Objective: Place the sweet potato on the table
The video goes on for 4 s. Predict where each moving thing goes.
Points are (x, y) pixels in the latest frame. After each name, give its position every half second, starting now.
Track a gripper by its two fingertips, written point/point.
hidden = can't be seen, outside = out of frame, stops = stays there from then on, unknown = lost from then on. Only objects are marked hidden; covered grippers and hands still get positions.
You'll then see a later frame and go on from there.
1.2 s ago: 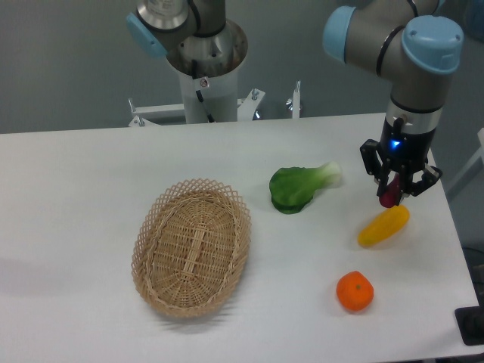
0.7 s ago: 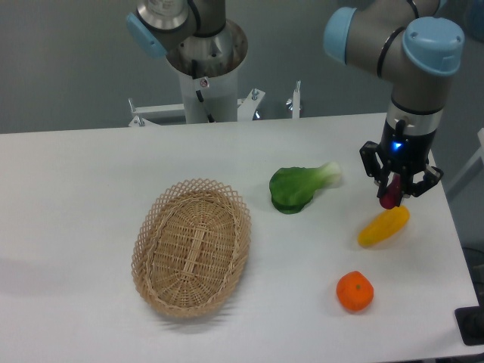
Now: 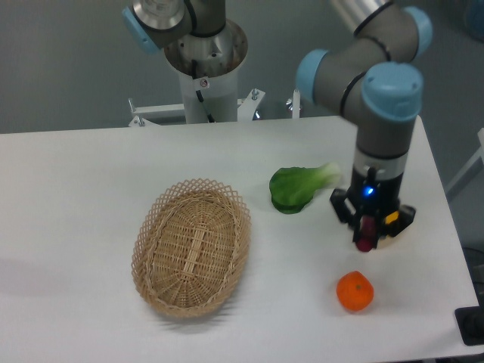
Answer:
purple sweet potato: (368, 232) (332, 270) (317, 277) (305, 281) stops
gripper: (373, 245)/(360, 241) (336, 286)/(323, 282) (316, 297)/(304, 293) (310, 296)/(297, 291) (331, 300)/(290, 284) (359, 294)/(312, 282) (420, 229)/(368, 216) (436, 192)/(388, 172) (448, 167)/(404, 145)

